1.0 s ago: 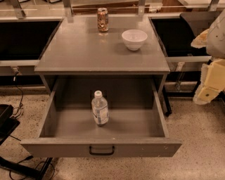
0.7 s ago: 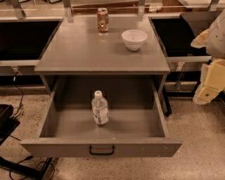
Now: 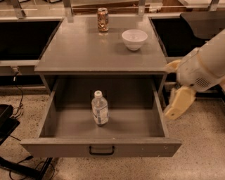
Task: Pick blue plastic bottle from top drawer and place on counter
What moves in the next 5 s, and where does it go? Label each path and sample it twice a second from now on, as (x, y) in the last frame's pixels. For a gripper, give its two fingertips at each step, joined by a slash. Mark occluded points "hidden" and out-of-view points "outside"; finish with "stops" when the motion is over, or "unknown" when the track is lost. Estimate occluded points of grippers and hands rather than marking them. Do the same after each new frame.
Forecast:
clear plastic bottle with blue label: (100, 109) (100, 109) (100, 109) (100, 109) (100, 109) (100, 109) (100, 109) (99, 110) (96, 109) (91, 94) (81, 67)
robot gripper with yellow fingers: (165, 69)/(164, 118) (134, 79)/(129, 124) (122, 83)/(116, 126) (119, 85)/(113, 124) (116, 86)/(111, 123) (112, 90)/(108, 125) (105, 92)/(102, 127) (99, 97)/(94, 120) (92, 99)/(89, 116) (87, 84)/(83, 101) (75, 57)/(70, 74)

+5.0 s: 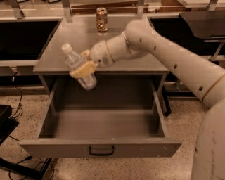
clear plastic bottle with blue label: (81, 67) (67, 42) (64, 38) (65, 41) (65, 41) (65, 41) stops
robot gripper with yellow fingers: (75, 57)/(70, 74) (64, 33)/(55, 46) (61, 31)/(52, 40) (62, 34)/(53, 42) (62, 34)/(53, 43) (63, 35)/(54, 43) (63, 35)/(54, 43) (63, 33)/(53, 46) (64, 31)/(52, 50) (64, 18)/(52, 35) (72, 0)/(59, 13)

